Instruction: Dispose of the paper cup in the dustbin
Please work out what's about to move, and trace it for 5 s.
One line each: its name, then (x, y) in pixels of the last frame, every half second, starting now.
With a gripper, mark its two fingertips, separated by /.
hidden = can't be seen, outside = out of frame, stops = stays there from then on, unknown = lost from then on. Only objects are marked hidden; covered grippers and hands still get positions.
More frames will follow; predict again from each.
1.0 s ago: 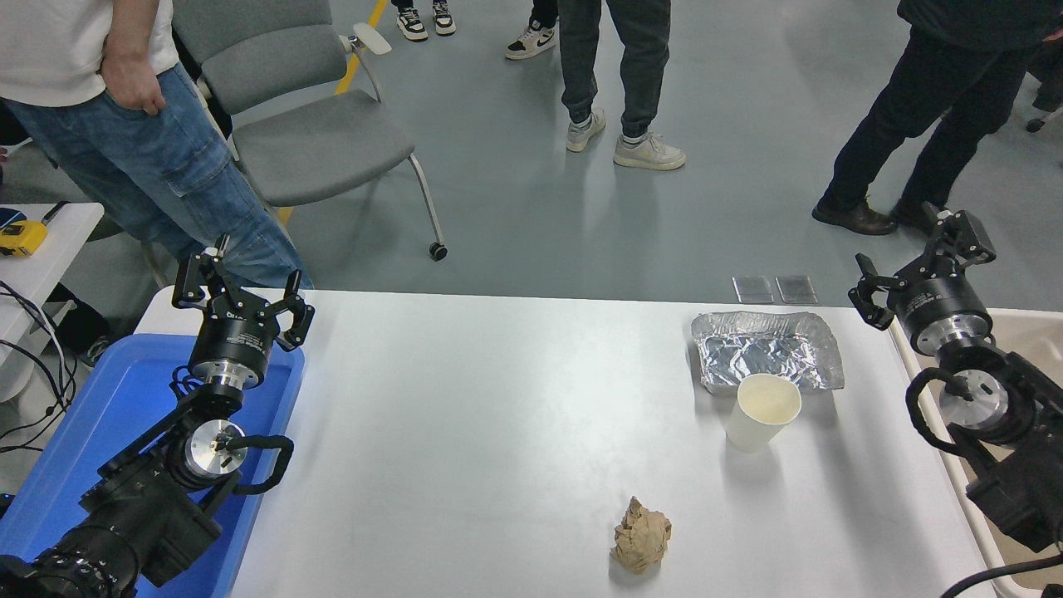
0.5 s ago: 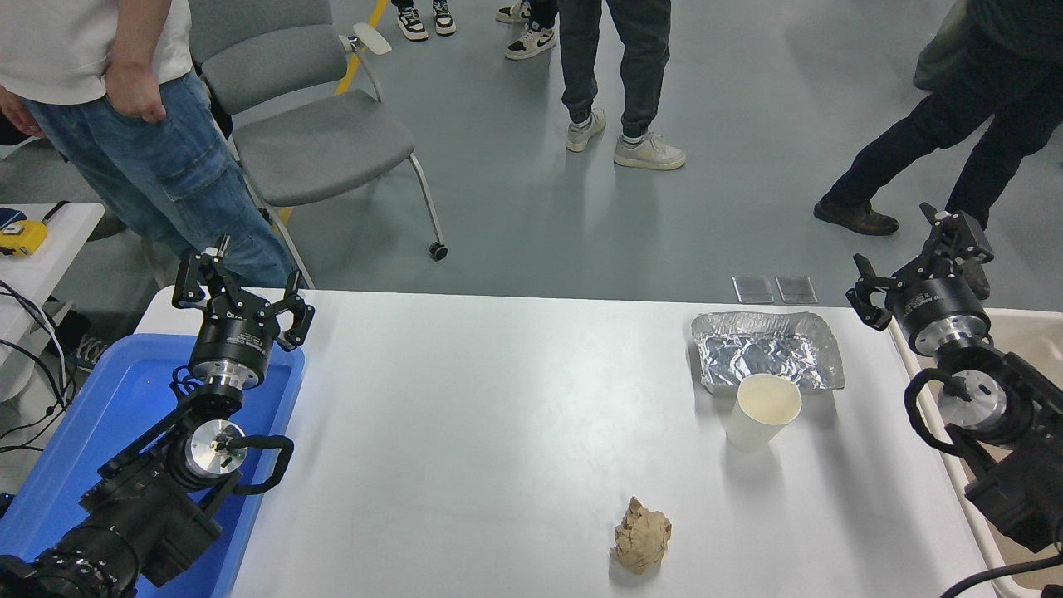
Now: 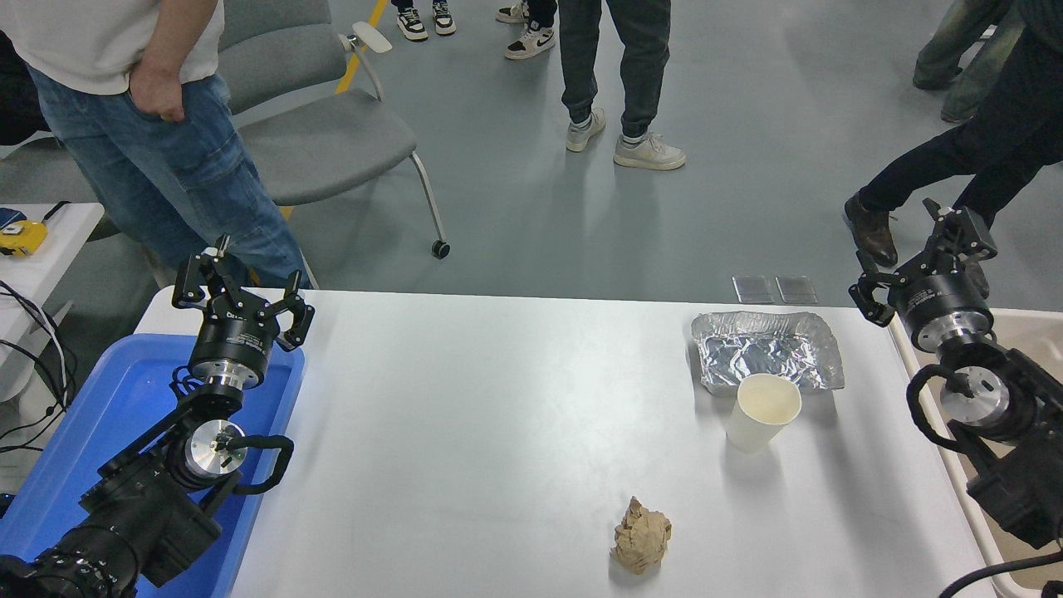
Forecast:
white paper cup: (762, 412) (762, 412) (762, 412) (762, 412) (762, 412) (762, 412) (762, 412) (762, 412) (762, 412) (762, 413) (769, 389)
robot's right gripper: (933, 197)/(869, 244) (938, 196)/(873, 243) (930, 201)/(867, 249) (841, 188)/(813, 250) (744, 239)/(772, 276) (723, 325)/(774, 323) (736, 358)/(789, 344) (762, 390)/(815, 373) (762, 408)/(802, 395) (776, 398)/(776, 398) (769, 385)/(769, 385)

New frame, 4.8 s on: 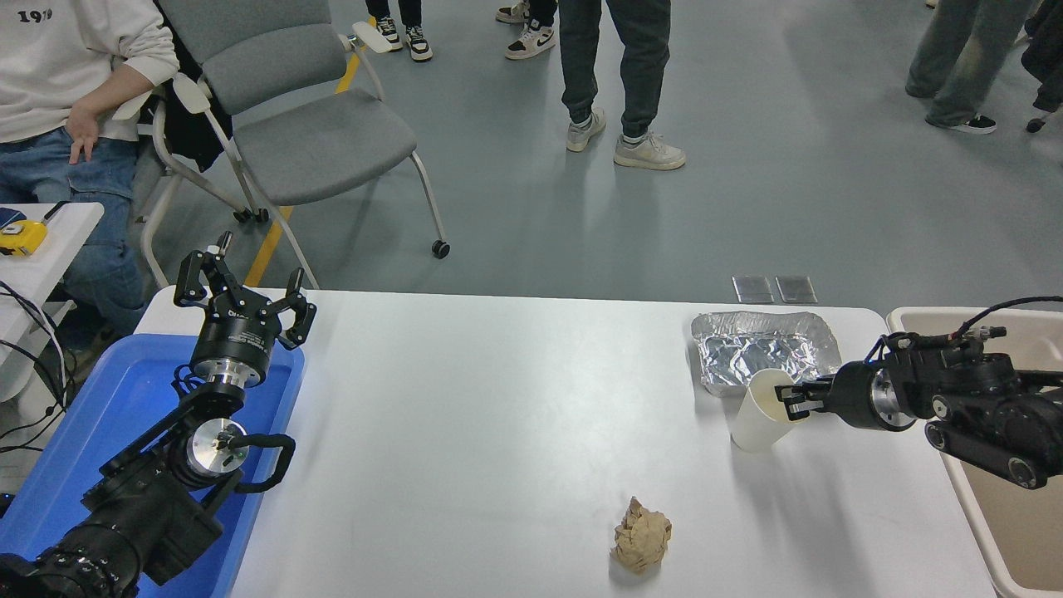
white paper cup: (764, 410) (776, 359) (836, 292) (873, 278) (909, 280) (956, 287) (1017, 320) (1050, 357) (1042, 388) (1048, 400) (1037, 428)
robot's right gripper: (772, 395)/(772, 395) (782, 346)/(782, 346) (856, 265)/(856, 265) (892, 258)/(892, 258) (919, 263)/(919, 263) (970, 273)/(970, 273) (1056, 317)/(1056, 317) outside outside outside outside

